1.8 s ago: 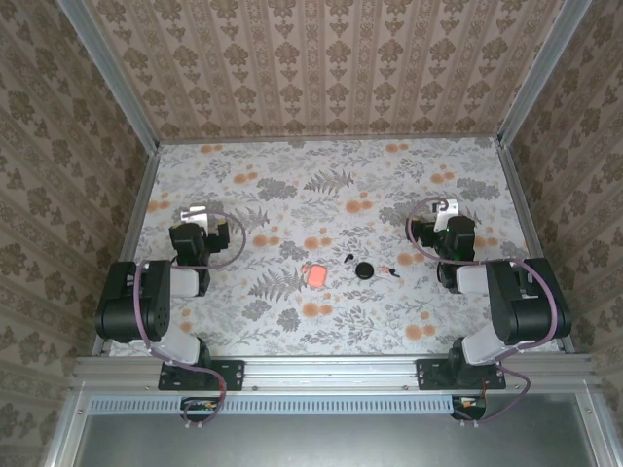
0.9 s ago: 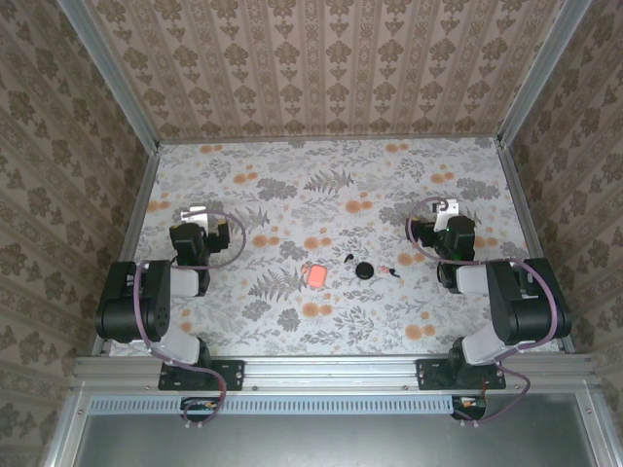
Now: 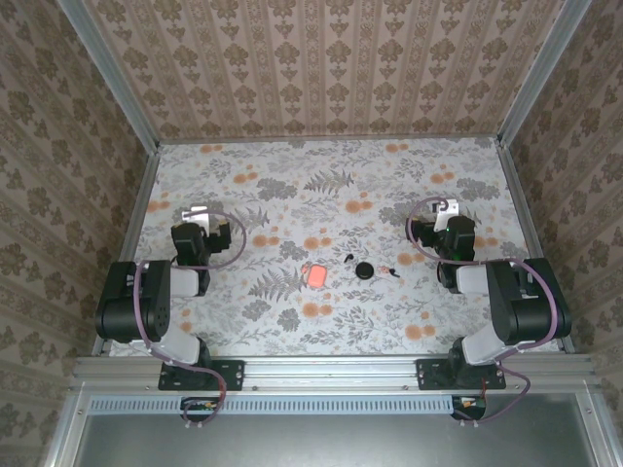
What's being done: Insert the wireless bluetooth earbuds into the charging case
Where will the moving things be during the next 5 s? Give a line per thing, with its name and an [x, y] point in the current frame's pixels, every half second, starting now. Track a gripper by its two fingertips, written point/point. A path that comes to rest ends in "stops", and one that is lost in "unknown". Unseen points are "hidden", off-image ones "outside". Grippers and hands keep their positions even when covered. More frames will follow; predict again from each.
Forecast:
round black charging case: [364, 270] [364, 270] [364, 270] [364, 270] [364, 270] [364, 270] [364, 270] [363, 270] hidden hidden [311, 255]
robot's left gripper: [187, 225]/[220, 223] [200, 198]/[231, 201] [259, 216]/[283, 223] [258, 240]/[282, 246] [258, 241]/[282, 247] [259, 242]/[282, 248] [259, 242]/[282, 248] [258, 243]/[282, 248] [265, 243]/[286, 246] [278, 243]/[293, 245] [287, 246]/[298, 246]
robot's right gripper: [413, 217]/[446, 215] [404, 190]/[439, 187] [367, 219]/[403, 215] [358, 262]/[388, 258] [359, 270]/[382, 267] [355, 270]/[376, 268] [356, 272]/[374, 270] [357, 271]/[372, 269] [352, 258]/[366, 253] [327, 248]/[337, 238] [312, 259]/[315, 244]

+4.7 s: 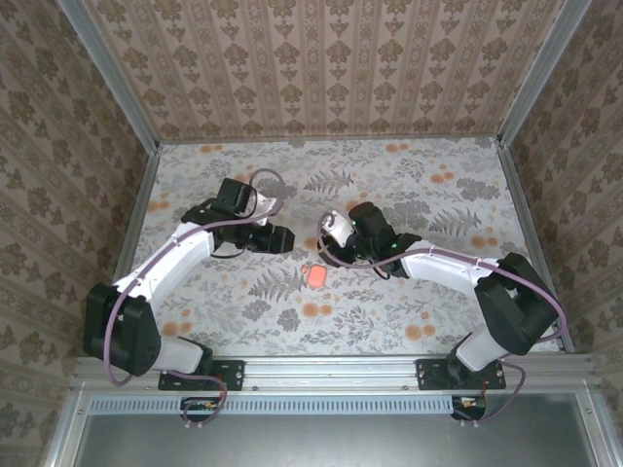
round black charging case: hidden [311, 255] [306, 256] [305, 255] [305, 252] [307, 240] [311, 241] [311, 242] [318, 242] [324, 242] [329, 246]
robot's left gripper: [280, 245]/[294, 246] [289, 247]/[299, 246] [294, 251]/[303, 250] [299, 254]/[306, 254] [301, 255]/[304, 255] [302, 244]/[304, 245] [305, 243]/[307, 246] [308, 246]/[309, 249] [308, 246]/[310, 253] [307, 245]/[314, 261] [305, 249]/[312, 267]
robot's right gripper: [321, 251]/[329, 239] [310, 263]/[313, 248] [306, 263]/[307, 247] [303, 261]/[305, 245] [303, 264]/[308, 238] [328, 245]/[333, 227] [324, 247]/[324, 230] [318, 248]/[316, 237] [318, 248]/[317, 244] [325, 245]/[325, 241] [336, 244]/[336, 240]

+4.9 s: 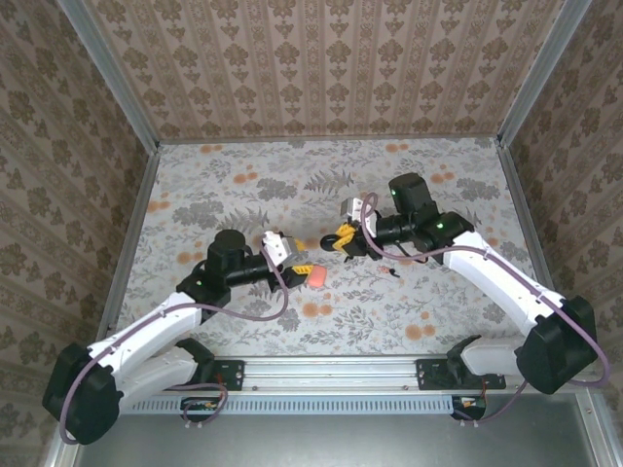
round black charging case: [330, 242] [326, 262] [321, 271] [320, 271] [319, 270] [319, 270] [318, 268] stops
robot's left gripper: [305, 249]/[312, 267] [311, 260]/[316, 279] [314, 265]/[318, 282] [317, 267]/[319, 282] [317, 269]/[319, 282] [317, 271]/[319, 277] [317, 271]/[318, 277] [318, 267]/[319, 273] [315, 270]/[317, 275] stops
robot's right gripper: [335, 244]/[336, 239] [331, 262]/[331, 257] [327, 272]/[326, 267] [326, 272]/[326, 267] [324, 272]/[323, 267] [323, 273]/[322, 264] [325, 270]/[325, 256] [328, 253]/[330, 237] [337, 231]/[349, 217] [354, 235]/[370, 235] [346, 259]/[361, 261]

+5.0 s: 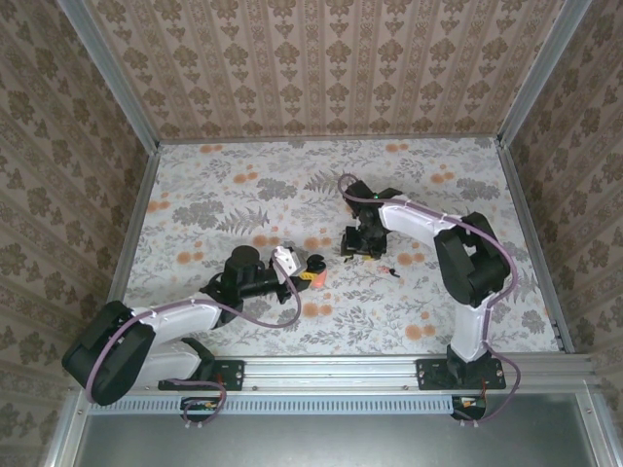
round black charging case: [315, 265] [312, 262] [311, 261] [309, 260] [312, 261] [319, 256] [322, 252] [323, 248] stops
black earbud: [349, 258] [348, 258] [348, 258] [349, 259] [349, 260] hidden [333, 248] [328, 246] [324, 244] stops
robot's left gripper: [313, 269]/[315, 274] [309, 267]/[311, 272] [307, 266]/[310, 270] [307, 265]/[309, 269] [308, 267]/[310, 271] [316, 260]/[318, 264] [320, 256]/[323, 260] [321, 254]/[324, 257] stops
robot's right gripper: [349, 256]/[364, 257] [343, 256]/[355, 258] [344, 256]/[353, 257] [346, 256]/[354, 257] [348, 256]/[354, 257] [351, 252]/[356, 253] [347, 239]/[351, 240] [333, 238]/[337, 237] [329, 242]/[333, 241] stops

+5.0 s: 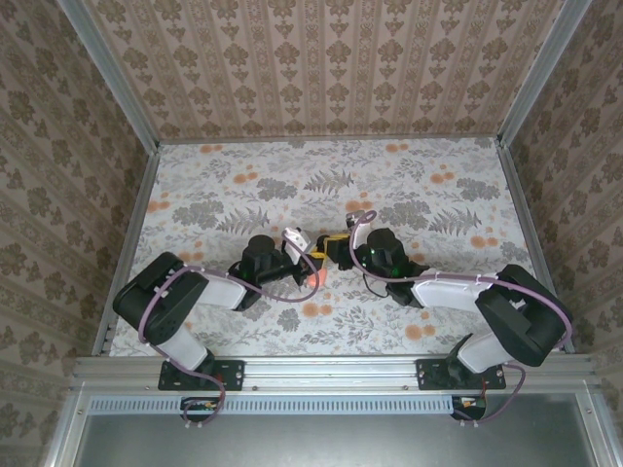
round black charging case: [324, 245] [323, 245] [323, 244] [323, 243] [324, 244] [324, 245] [322, 250] [321, 254] [320, 256] [323, 258] [326, 258]
black earbud: [322, 244] [321, 244] [321, 244] [322, 243] [324, 243] [325, 244] [324, 248] hidden hidden hidden [335, 282]
robot's left gripper: [324, 250]/[326, 254] [323, 251]/[326, 254] [323, 250]/[326, 253] [323, 248]/[326, 252] [323, 248]/[326, 252] [323, 249]/[326, 253] [322, 255]/[324, 259] [320, 257]/[323, 262] [319, 258]/[321, 262] [322, 263]/[324, 267] [325, 261]/[327, 266]
robot's right gripper: [326, 241]/[330, 239] [324, 242]/[329, 240] [322, 243]/[329, 240] [323, 243]/[333, 239] [331, 239]/[341, 235] [335, 241]/[346, 243] [328, 245]/[339, 248] [327, 248]/[334, 250] [326, 249]/[332, 252] [331, 254]/[337, 257] [339, 257]/[345, 261]

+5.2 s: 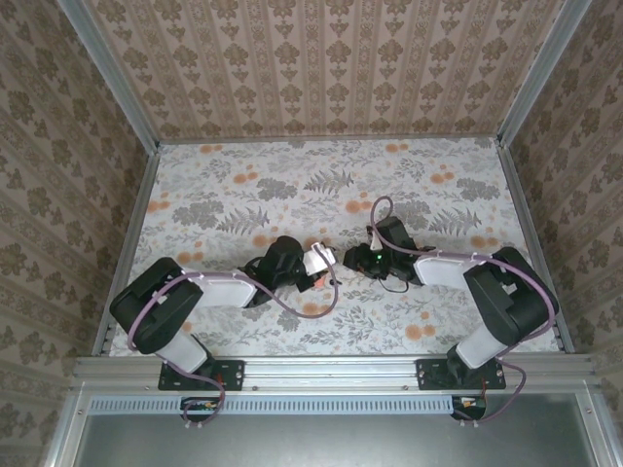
round black charging case: [327, 258] [311, 241] [295, 239] [277, 241] [264, 242] [264, 244] [264, 245] [264, 245] [266, 246] [278, 252] [285, 255]
black earbud: [335, 282] [335, 282] [335, 282] [335, 282] [335, 282] [335, 282] hidden hidden hidden hidden [355, 274]
robot's left gripper: [324, 260]/[326, 264] [310, 242]/[313, 246] [280, 246]/[284, 249] [265, 247]/[269, 250] [261, 247]/[266, 250] [261, 249]/[265, 251] [262, 250]/[266, 252] [262, 250]/[266, 252] [262, 250]/[266, 252] [265, 253]/[269, 255] [289, 255]/[293, 258]
robot's right gripper: [344, 262]/[351, 266] [346, 253]/[355, 251] [336, 262]/[346, 258] [331, 280]/[340, 273] [331, 281]/[339, 275] [332, 283]/[338, 278] [332, 284]/[339, 278] [333, 285]/[339, 278] [335, 283]/[340, 278] [342, 281]/[346, 278] [346, 263]/[350, 262]

